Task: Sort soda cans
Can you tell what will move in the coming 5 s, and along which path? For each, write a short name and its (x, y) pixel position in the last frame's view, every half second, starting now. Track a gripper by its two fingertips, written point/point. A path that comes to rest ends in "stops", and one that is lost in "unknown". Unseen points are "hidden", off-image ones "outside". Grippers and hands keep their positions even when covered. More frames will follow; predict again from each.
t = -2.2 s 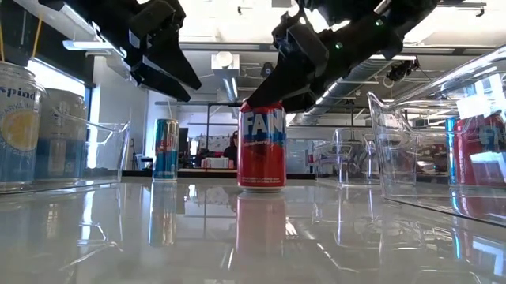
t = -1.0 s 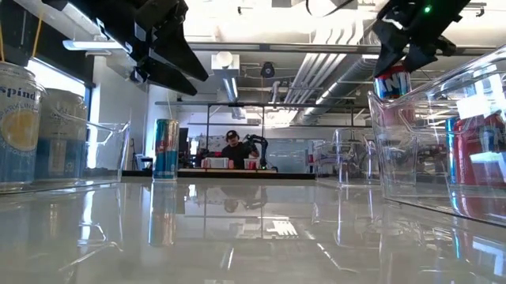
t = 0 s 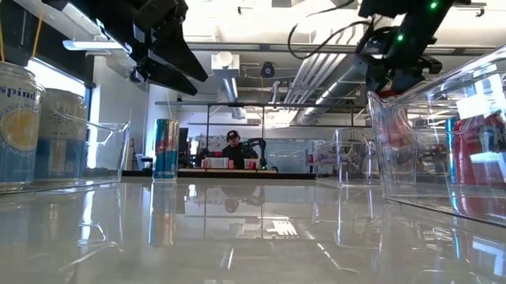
red Fanta can: (393, 121) (390, 132) (384, 136) (376, 128) (395, 150) (398, 151) (402, 152) stops
robot's right gripper: (367, 102)/(386, 100) (367, 119)/(386, 115) (362, 115)/(383, 113) (359, 105)/(382, 106) (378, 127)/(403, 130) (383, 134)/(409, 135) (387, 137)/(415, 134) (394, 99)/(421, 94) (447, 92)/(471, 95) (465, 115)/(496, 106) (463, 132)/(494, 123)

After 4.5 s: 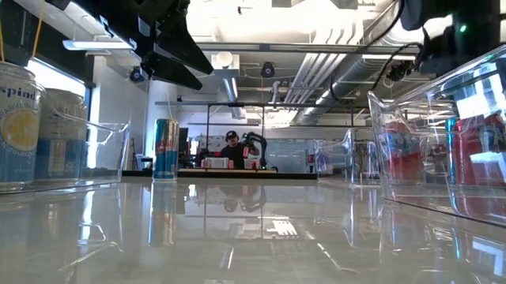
red Fanta can: (478, 150) (478, 150) (478, 150) (477, 150) (457, 126) (393, 81) (371, 111) (368, 125) (375, 143) (380, 151) (382, 153)
robot's right gripper: (465, 115)/(496, 106) (463, 132)/(494, 123) (460, 134)/(489, 127) (466, 140)/(489, 130) (451, 121)/(472, 118) (381, 52)/(401, 55) (361, 105)/(375, 101) (361, 114)/(375, 110) (373, 129)/(386, 124) (378, 142)/(391, 137) (369, 131)/(384, 128)

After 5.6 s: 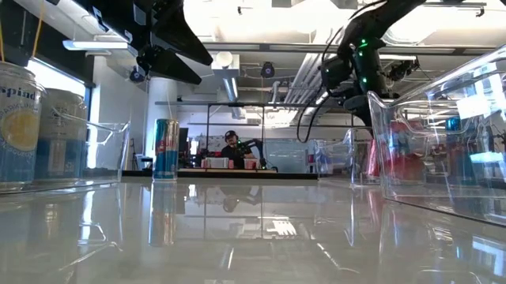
robot's right gripper: (380, 140)/(395, 136) (371, 129)/(390, 127) (382, 58)/(396, 63) outside outside outside stops

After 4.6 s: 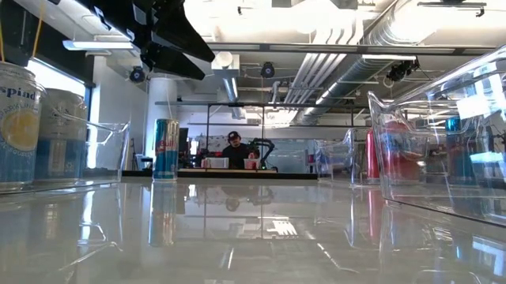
red Fanta can: hidden hidden (342, 32) (351, 103) (351, 145) (353, 153) stops
robot's left gripper: (205, 76)/(214, 60) (206, 76)/(215, 60) (206, 76)/(215, 60) (206, 76)/(215, 60) (206, 75)/(216, 58) (207, 74)/(217, 57) (207, 69)/(219, 52) outside outside outside outside
robot's right gripper: outside outside (328, 18)/(346, 30) (350, 99)/(364, 99) (347, 136)/(361, 133) (346, 144)/(363, 141) (338, 118)/(354, 113) (291, 15)/(308, 33) outside/(273, 29) (249, 6)/(268, 35) (248, 6)/(267, 36)

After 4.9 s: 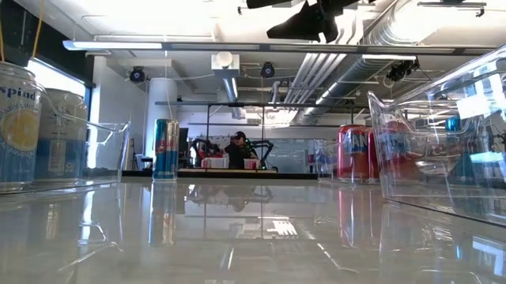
red Fanta can: hidden hidden hidden hidden hidden hidden (261, 89) (272, 141) (278, 146) stops
robot's left gripper: outside outside outside outside outside (93, 5)/outside (253, 85)/(266, 76) (265, 129)/(276, 127) (270, 141)/(280, 134) (266, 96)/(274, 80) (217, 64)/(226, 43)
robot's right gripper: (249, 6)/(268, 35) (248, 3)/(265, 37) (248, 2)/(265, 38) outside/(267, 36) outside outside outside outside/(376, 1) outside/(371, 5) (323, 40)/(341, 66) (266, 93)/(287, 103)

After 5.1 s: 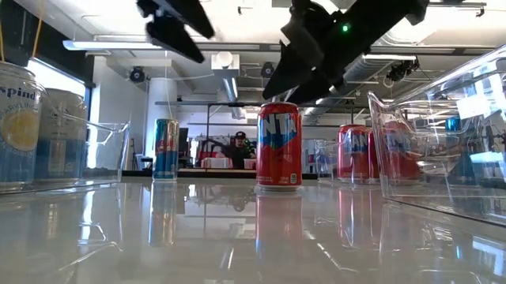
red Fanta can: (279, 147) (279, 146) (279, 146) (284, 147) (300, 137) (359, 79) (370, 115) (371, 130) (371, 145) (372, 151) (372, 151)
robot's left gripper: (205, 62)/(215, 40) (187, 75)/(198, 57) (186, 77)/(196, 58) (186, 77)/(196, 59) (186, 77)/(196, 58) (186, 76)/(196, 58) (184, 72)/(194, 55) (185, 72)/(194, 54) (185, 72)/(194, 54) (185, 73)/(195, 55) (179, 63)/(186, 44)
robot's right gripper: (265, 97)/(286, 106) (263, 116)/(281, 127) (259, 119)/(278, 128) (271, 126)/(288, 129) (289, 116)/(301, 118) (348, 66)/(362, 65) (359, 102)/(372, 101) (357, 124)/(369, 123) (361, 132)/(375, 132) (362, 111)/(375, 109) (469, 17)/(447, 41)

